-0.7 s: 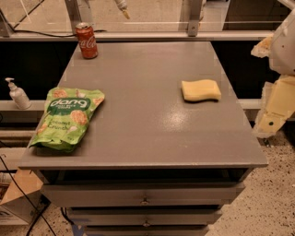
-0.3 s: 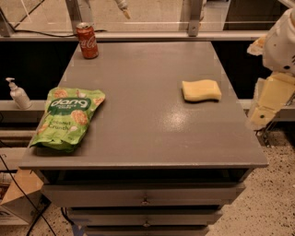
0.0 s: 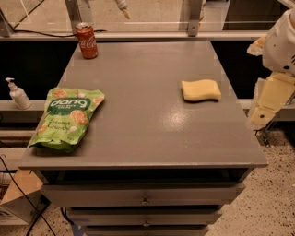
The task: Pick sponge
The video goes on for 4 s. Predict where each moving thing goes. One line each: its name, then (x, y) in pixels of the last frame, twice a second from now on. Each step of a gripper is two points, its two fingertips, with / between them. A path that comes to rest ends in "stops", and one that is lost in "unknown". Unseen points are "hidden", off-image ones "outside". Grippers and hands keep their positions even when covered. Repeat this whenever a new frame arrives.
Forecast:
yellow sponge: (201, 91) (201, 91) (201, 91) (201, 91) (201, 91) (201, 91) (202, 91) (203, 86) (207, 71)
robot gripper: (253, 126)/(248, 50) (241, 119)/(243, 50) (224, 110)/(232, 48) (207, 103)/(218, 49) (195, 100)/(206, 56) (191, 103)/(198, 70) (191, 104)/(196, 79) (194, 98)/(198, 77) (197, 83)/(201, 63)

